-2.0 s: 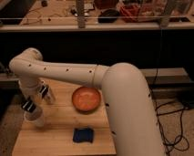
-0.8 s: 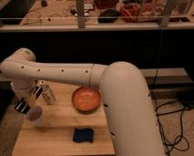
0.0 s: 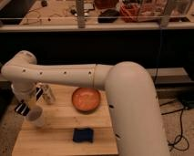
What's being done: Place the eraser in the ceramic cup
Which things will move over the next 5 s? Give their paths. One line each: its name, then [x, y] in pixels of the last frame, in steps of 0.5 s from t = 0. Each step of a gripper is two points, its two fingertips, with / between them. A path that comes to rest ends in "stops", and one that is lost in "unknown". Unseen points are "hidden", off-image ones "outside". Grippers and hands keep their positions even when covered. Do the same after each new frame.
black and white striped eraser: [29, 101] [30, 103] [28, 104] [27, 105] [26, 106] [25, 106] [24, 106] [23, 107] stops
robot's right gripper: [29, 105]/[25, 103] [29, 106]/[26, 105] [27, 108]/[24, 106] [26, 108]/[24, 106] [25, 109]/[23, 107] [24, 110]/[20, 107] [24, 110]/[18, 107] [22, 110]/[18, 108] stops

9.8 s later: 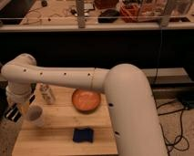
black and white striped eraser: [20, 107] [20, 107] [19, 107] [19, 107] [19, 107] [20, 108] [21, 109] [21, 109] [20, 109] [18, 111] [19, 116]
robot's right gripper: [20, 111]/[15, 108] [20, 111]/[15, 108] [19, 111]/[14, 108] [19, 111]/[15, 108] [19, 111]/[15, 108] [20, 111]/[15, 108] [19, 110]/[18, 109] [21, 110]/[20, 109] [18, 110]/[17, 108] [15, 113]/[14, 112] [18, 118]/[17, 117]

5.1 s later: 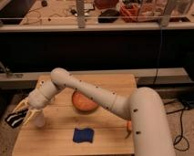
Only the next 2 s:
black and white striped eraser: [19, 117] [23, 116] [26, 114] [27, 114] [27, 113]
robot's right gripper: [19, 118]/[17, 117] [22, 118]/[21, 116] [25, 117]/[22, 113] [30, 120]/[19, 105] [32, 120]/[19, 100]

